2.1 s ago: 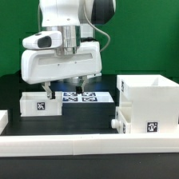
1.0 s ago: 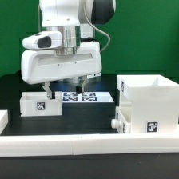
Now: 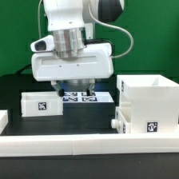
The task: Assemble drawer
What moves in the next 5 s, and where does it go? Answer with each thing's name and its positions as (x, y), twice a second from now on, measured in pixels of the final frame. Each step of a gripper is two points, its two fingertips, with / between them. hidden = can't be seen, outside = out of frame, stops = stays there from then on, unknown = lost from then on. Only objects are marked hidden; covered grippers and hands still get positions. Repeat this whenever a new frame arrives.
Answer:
small white drawer with knob: (42, 104) (42, 104) (42, 104) (42, 104) (42, 104) (42, 104) (41, 104) (47, 103) (56, 102) (64, 102) (67, 103)
gripper: (63, 97)/(87, 96) (61, 93)/(85, 92) (49, 93)/(74, 90) (44, 99)/(69, 96) (47, 105)/(71, 102) (46, 106)/(69, 104) (57, 105)/(58, 105) (60, 104)/(62, 104) (80, 101)/(81, 101) (80, 101)/(81, 101) (77, 101)/(78, 101)

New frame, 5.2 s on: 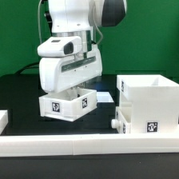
small white drawer with knob: (68, 104) (75, 104) (85, 105) (95, 107) (97, 107) (97, 106) (97, 106) (101, 107) (106, 107) stops
gripper: (76, 101)/(77, 101) (76, 101)/(76, 101) (79, 102)/(79, 102) (86, 104)/(86, 103) (89, 102)/(89, 101) (89, 103)/(89, 102) (89, 103)/(89, 102) (91, 104)/(90, 103) (95, 104)/(95, 103) (95, 104)/(95, 103) (93, 104)/(93, 104)

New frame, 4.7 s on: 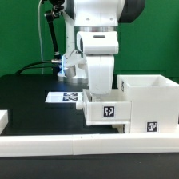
small white drawer with knob: (106, 107) (106, 107) (110, 106) (114, 106) (113, 107) (113, 107) (113, 107) (113, 107) (113, 107) (120, 107) (131, 107)
gripper: (95, 104)/(95, 103) (93, 104)/(93, 104) (100, 104)/(100, 103) (105, 104)/(105, 103) (102, 104)/(102, 102) (105, 94)/(101, 86) (83, 87)/(80, 79) (71, 101)/(70, 90) (75, 111)/(75, 99) (95, 111)/(92, 99) (109, 112)/(104, 100)

